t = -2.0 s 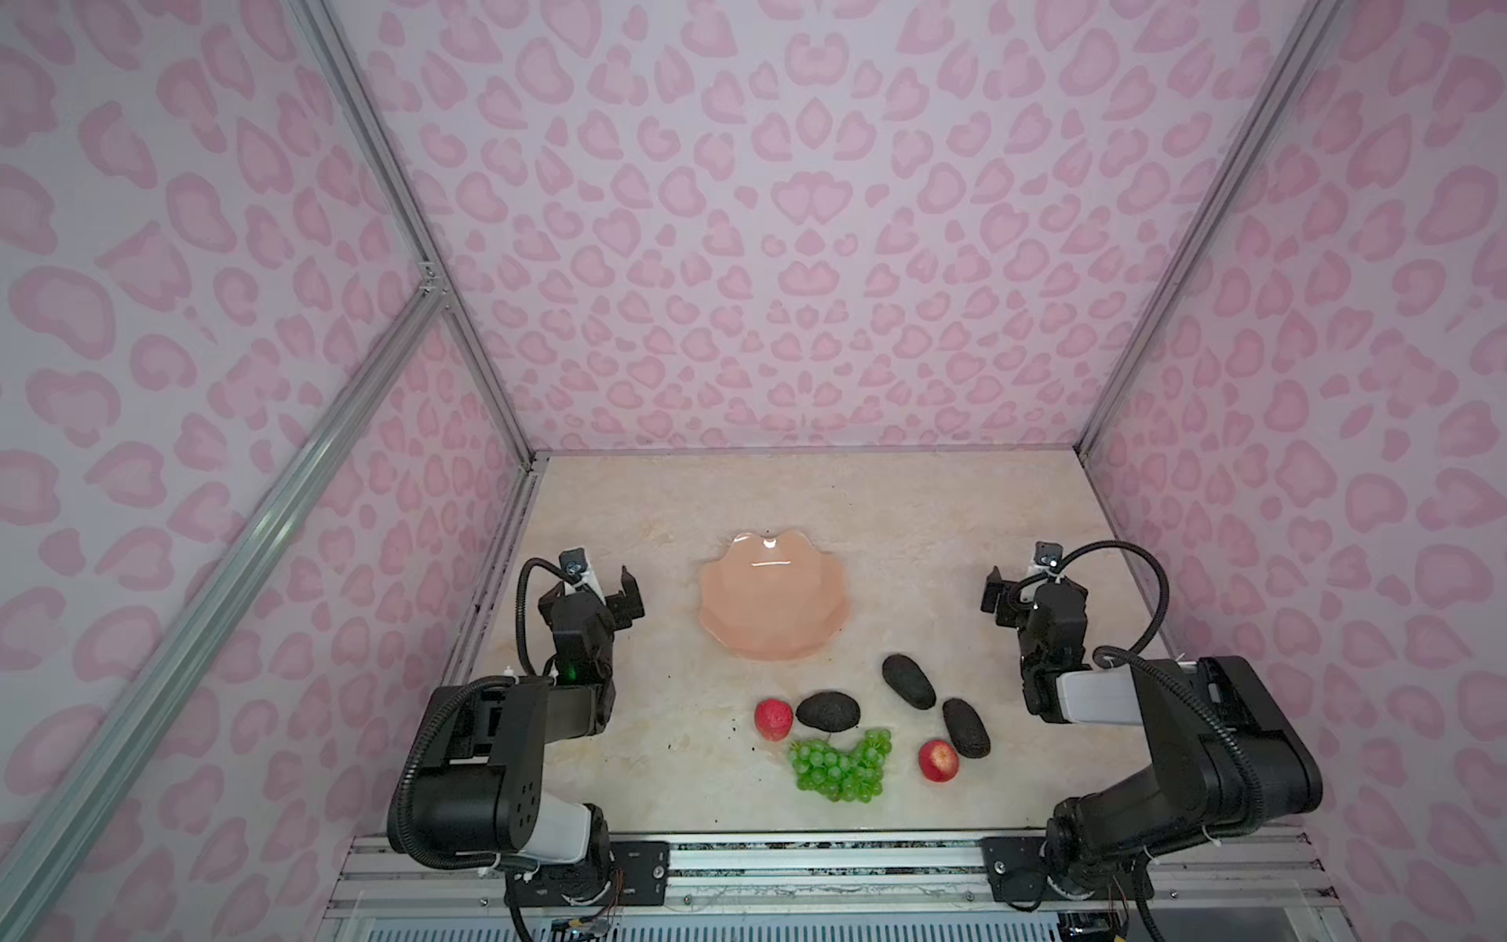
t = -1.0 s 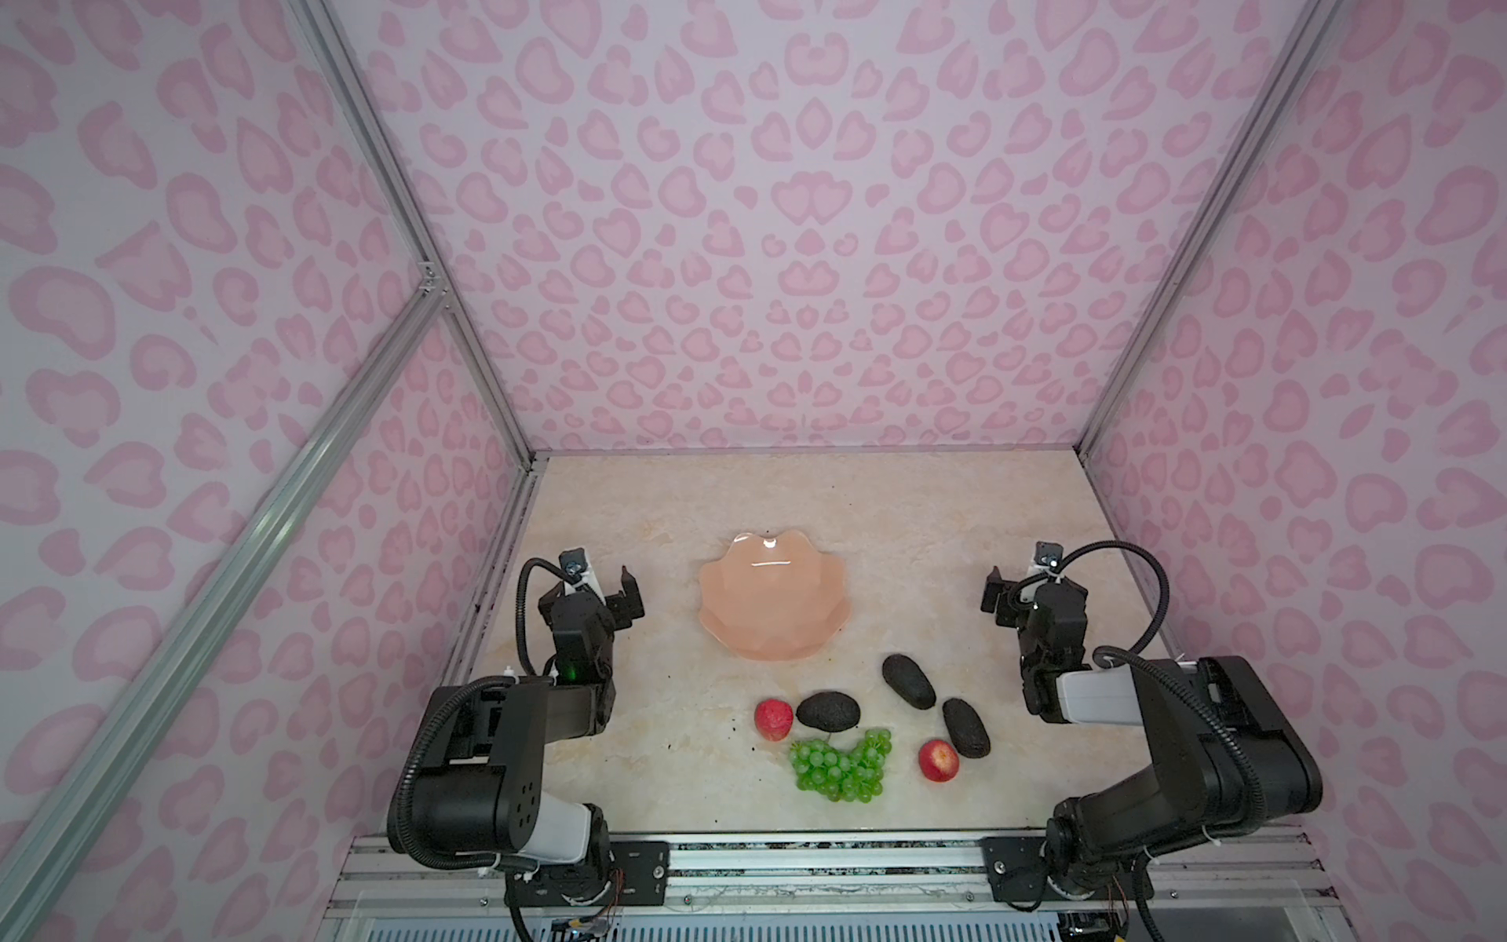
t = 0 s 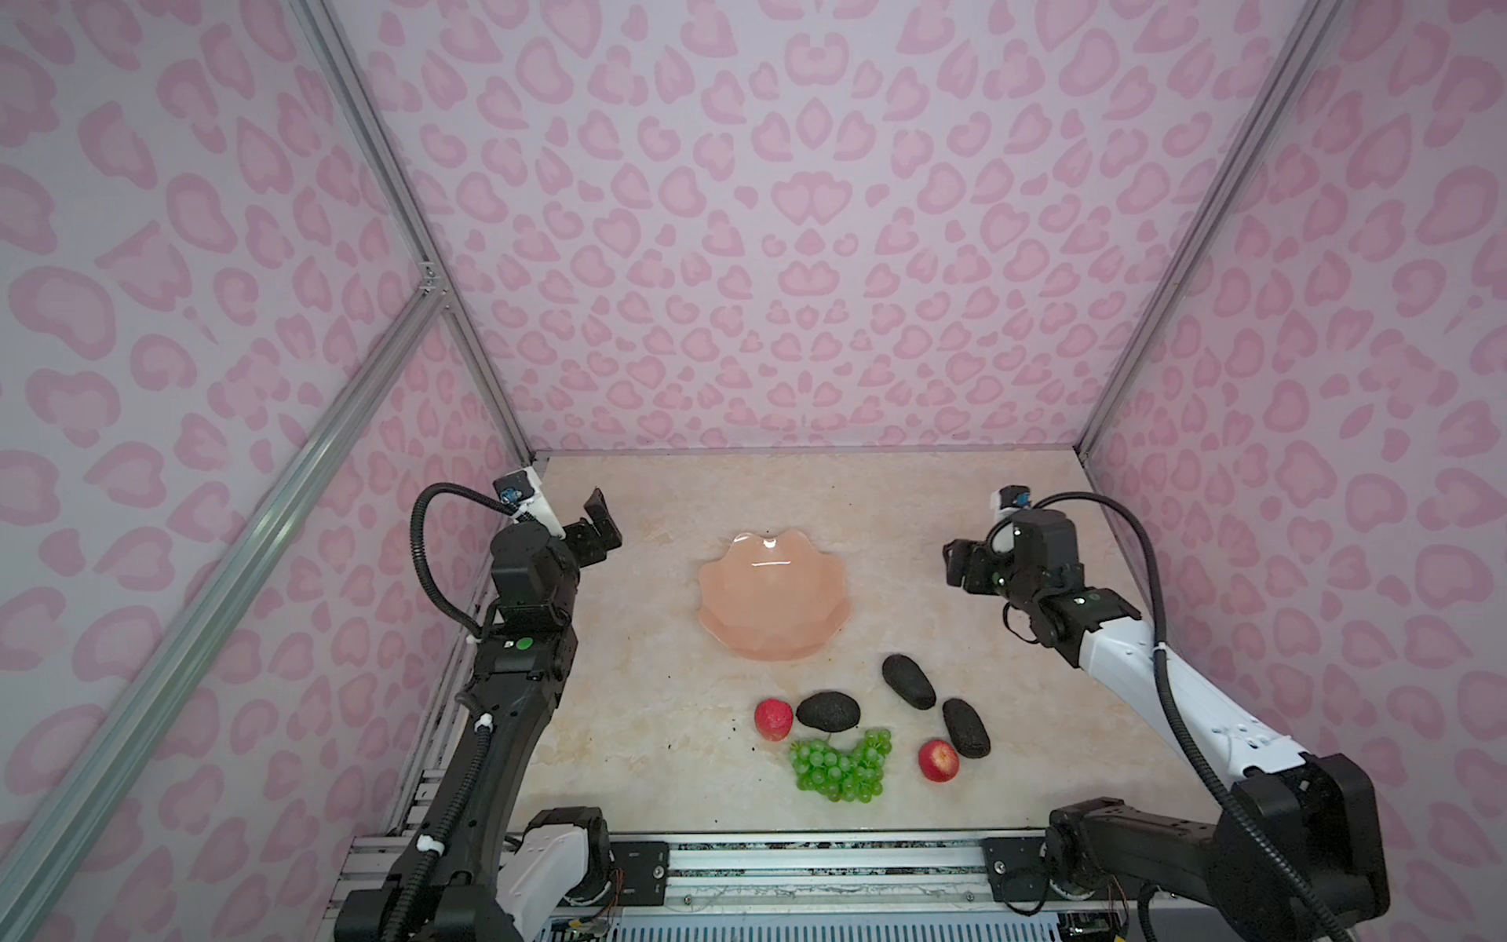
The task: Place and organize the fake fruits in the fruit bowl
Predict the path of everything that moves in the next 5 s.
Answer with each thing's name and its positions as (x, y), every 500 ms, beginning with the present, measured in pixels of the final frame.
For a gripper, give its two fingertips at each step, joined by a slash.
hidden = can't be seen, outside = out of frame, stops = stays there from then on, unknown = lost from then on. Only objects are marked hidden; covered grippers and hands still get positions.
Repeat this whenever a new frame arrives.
dark avocado: (909, 681) (909, 681) (907, 676) (824, 584) (779, 586) stops
red apple: (772, 718) (772, 718) (772, 718) (772, 718) (772, 718) (772, 718) (772, 718) (772, 718) (762, 708) (754, 662) (751, 610)
robot's left gripper: (537, 513)/(600, 493) (540, 521)/(604, 504) (542, 524)/(607, 508) (540, 540)/(604, 520) (548, 598)/(612, 573) (581, 624)/(637, 602) (680, 671)/(733, 663) (732, 692)/(786, 694) (750, 707)/(784, 709) (741, 648)/(773, 649) (742, 596)/(770, 596)
robot's right gripper: (946, 549)/(997, 553) (881, 679)/(928, 667) (893, 670)/(915, 665) (814, 583)/(839, 575) (771, 588)/(794, 579) (770, 578)/(806, 568) (841, 536)/(892, 536) (872, 544)/(924, 548) (890, 551)/(941, 558) (887, 549)/(937, 557) (887, 593)/(937, 597)

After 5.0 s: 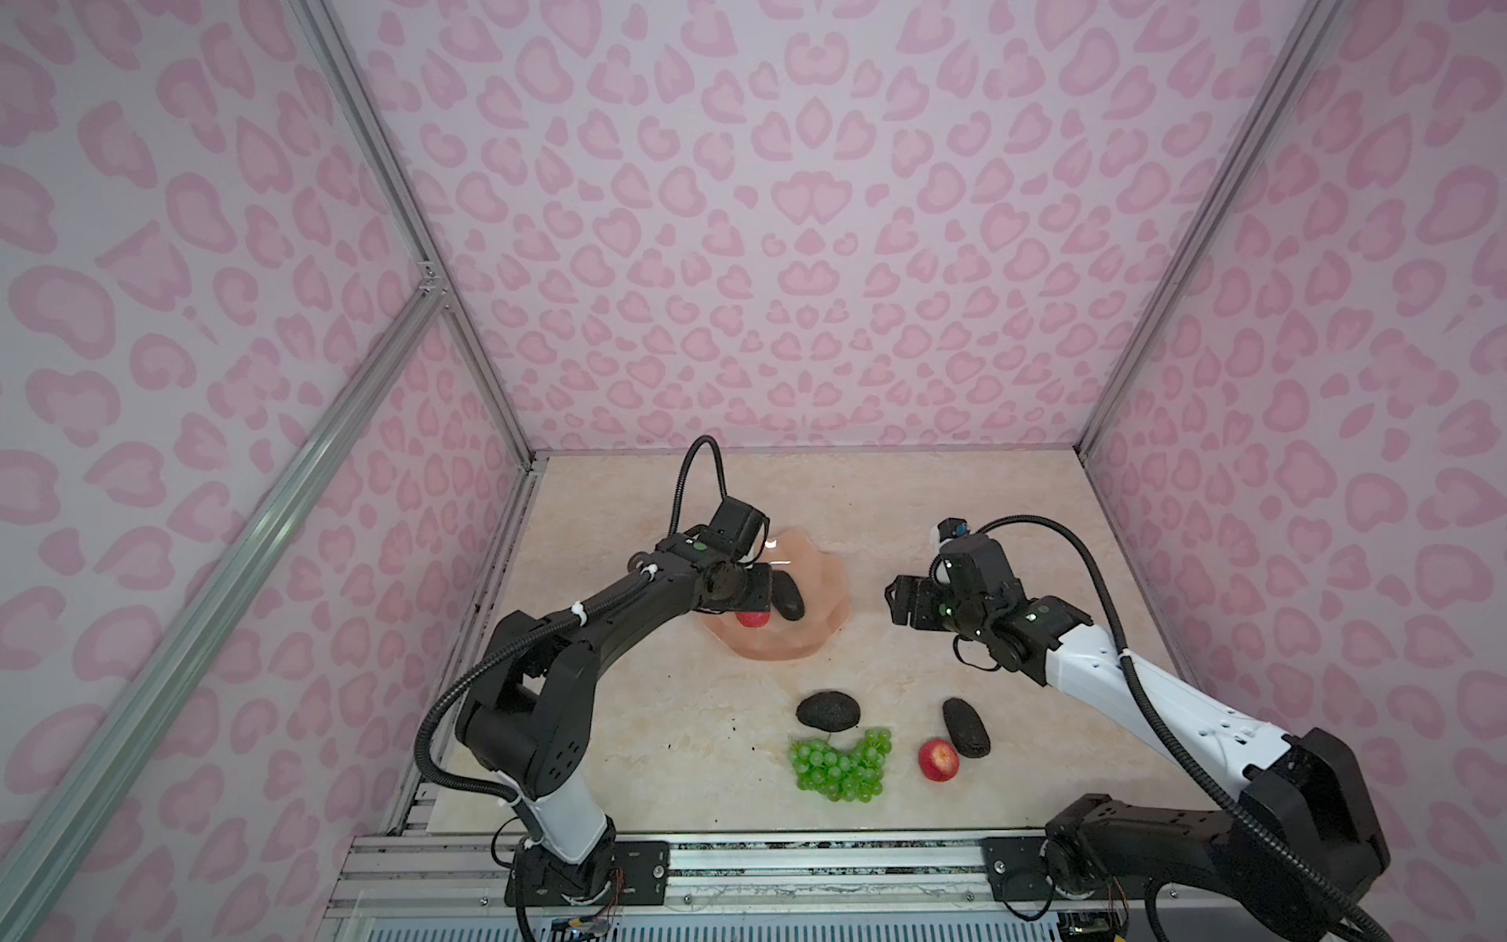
red apple: (751, 610) (758, 608) (756, 608) (756, 608) (756, 608) (756, 608) (752, 604) (735, 584) stops
dark avocado: (965, 728) (965, 728) (965, 728) (965, 728) (883, 610) (806, 610) (786, 620) (764, 614) stops
robot's left gripper: (742, 596)/(770, 596) (742, 594)/(779, 594) (710, 522)/(756, 517) (639, 506)/(695, 495) (607, 548)/(661, 529) (590, 578)/(646, 557) (592, 578)/(649, 559) (604, 575)/(661, 559) (616, 570)/(671, 556) stops
robot's right gripper: (887, 593)/(937, 597) (927, 651)/(980, 660) (944, 699)/(994, 712) (955, 709)/(978, 715) (878, 597)/(900, 597) (789, 591)/(809, 588) (771, 607)/(802, 603) (844, 622)/(884, 619) (911, 729)/(958, 728) (931, 753)/(956, 755) (871, 664)/(890, 665)

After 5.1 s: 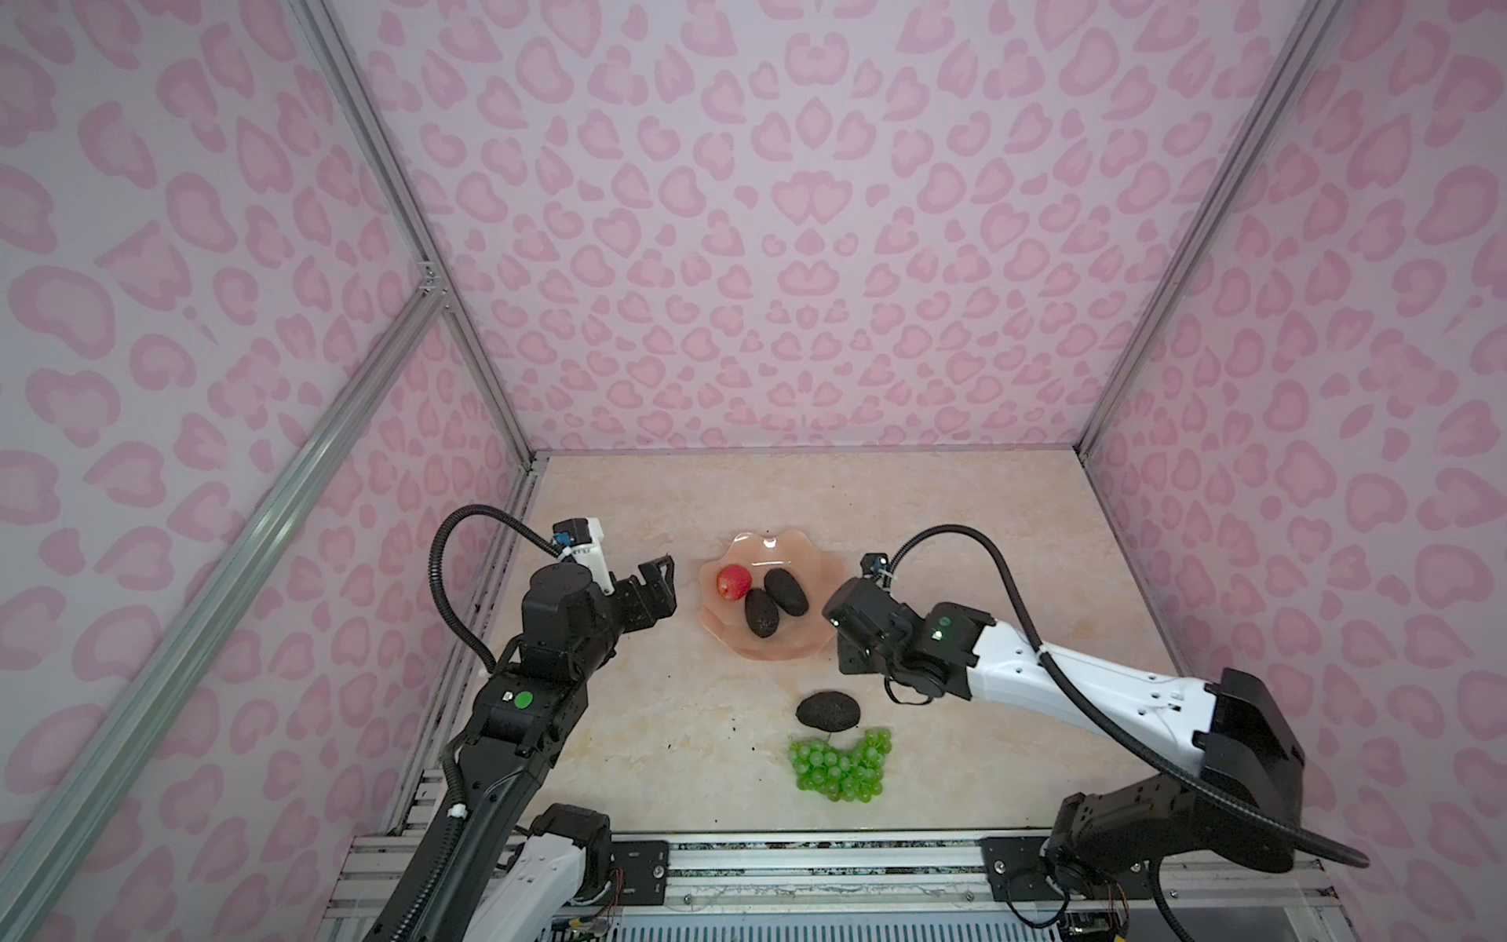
dark avocado: (826, 711) (826, 711) (826, 711) (826, 711) (826, 711) (831, 701) (834, 672) (813, 579) (824, 575) (818, 586) (815, 598)
robot's left gripper: (615, 575)/(670, 560) (615, 584)/(670, 571) (653, 589)/(701, 588) (754, 628)/(793, 650) (807, 677)/(839, 706) (813, 698)/(842, 726) (819, 663)/(845, 684) (796, 572)/(823, 586) (812, 576)/(840, 582) (803, 581)/(840, 585) (752, 527)/(794, 526)
robot's right gripper: (849, 637)/(868, 637) (794, 610)/(811, 608) (790, 592)/(826, 590) (887, 580)/(937, 591) (942, 589)/(993, 608) (953, 593)/(1002, 614) (959, 596)/(1007, 618) (955, 594)/(1004, 615) (951, 597)/(998, 616) (949, 599)/(997, 616) (863, 661)/(908, 643)

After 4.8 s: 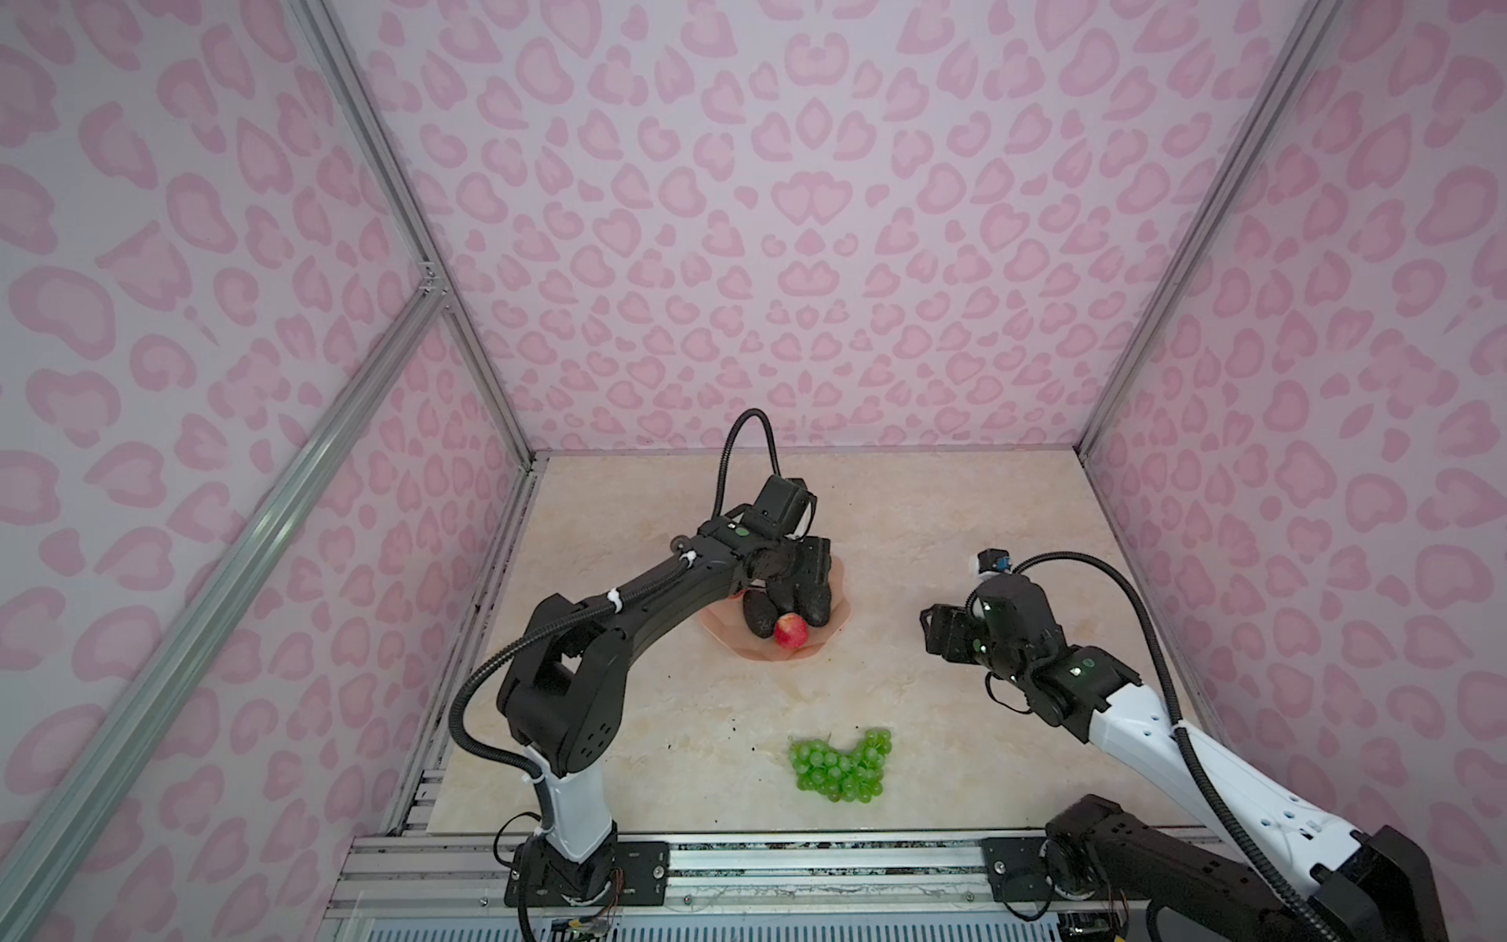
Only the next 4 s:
green grape bunch: (841, 765) (841, 765) (838, 764) (823, 730) (803, 615) (794, 593) stops
robot's left gripper: (791, 560)/(829, 563) (666, 518)/(719, 512) (618, 536)/(673, 524) (605, 538)/(660, 525) (598, 539)/(653, 525) (584, 546)/(642, 531) (582, 553)/(643, 539) (565, 585)/(626, 570) (573, 585)/(631, 576)
robot's right gripper: (920, 617)/(968, 622) (821, 744)/(854, 703) (818, 795)/(838, 758) (811, 738)/(819, 727) (792, 585)/(803, 579) (765, 578)/(802, 566) (781, 543)/(821, 532) (965, 562)/(1029, 563) (1010, 592)/(1073, 603)

